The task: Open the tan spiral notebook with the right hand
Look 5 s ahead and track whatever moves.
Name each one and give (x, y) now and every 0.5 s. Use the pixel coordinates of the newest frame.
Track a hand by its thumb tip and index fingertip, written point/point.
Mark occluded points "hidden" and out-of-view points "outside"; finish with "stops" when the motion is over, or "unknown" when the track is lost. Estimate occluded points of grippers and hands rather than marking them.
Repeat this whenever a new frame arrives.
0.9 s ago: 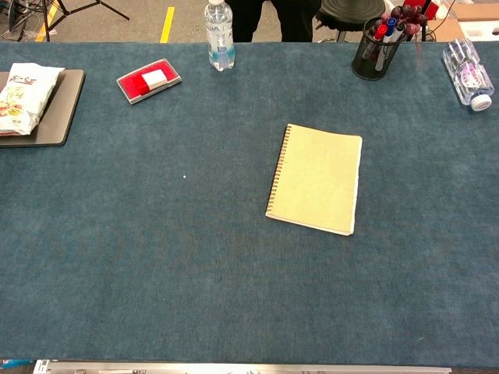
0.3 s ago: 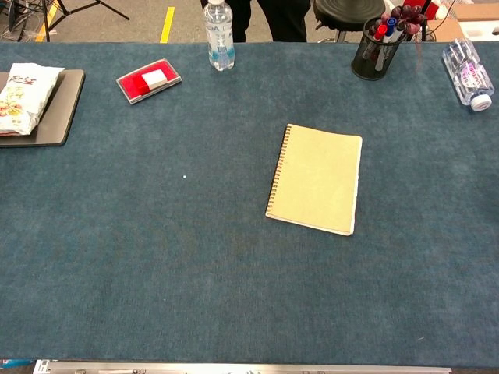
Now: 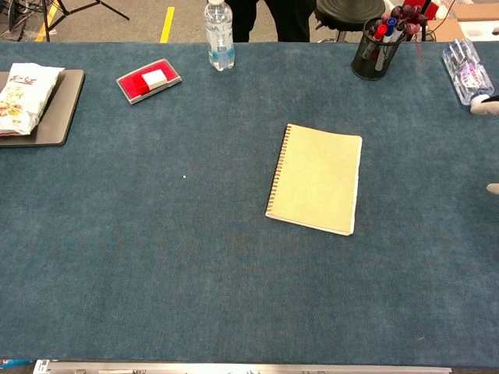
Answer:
tan spiral notebook: (316, 178) (316, 178) (316, 178) (316, 178) (316, 178) (313, 177) (310, 175) (304, 173) (296, 170) (293, 169) (291, 168)
white five-fingered robot hand: (488, 188)/(472, 109) (427, 187)/(391, 119) (387, 185)/(348, 125) (367, 188)/(328, 129) (362, 190)/(324, 135) (355, 190)/(320, 140) (350, 185)/(318, 141) (344, 180)/(315, 143) (334, 175)/(308, 142) (331, 168)/(307, 141) (329, 170)/(304, 143)

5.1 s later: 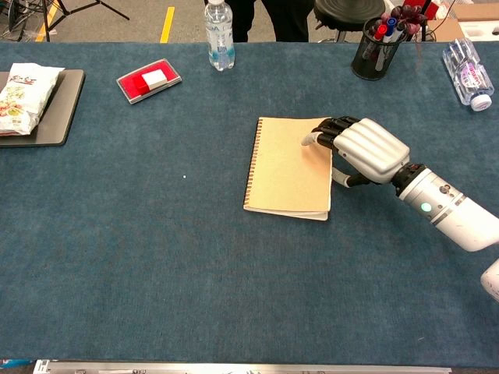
tan spiral notebook: (290, 168) (289, 168) (305, 168) (340, 172) (388, 196) (379, 191) (372, 185) (358, 181) (335, 179) stops
white five-fingered robot hand: (328, 171)/(303, 143) (324, 171)/(309, 157) (339, 165)/(331, 157) (371, 158)/(364, 151) (407, 162)/(402, 160) (386, 148)/(378, 145) (367, 136)/(338, 116) (344, 131)/(299, 91) (320, 136)/(278, 90) (371, 133)/(341, 95) (497, 144)/(492, 102)

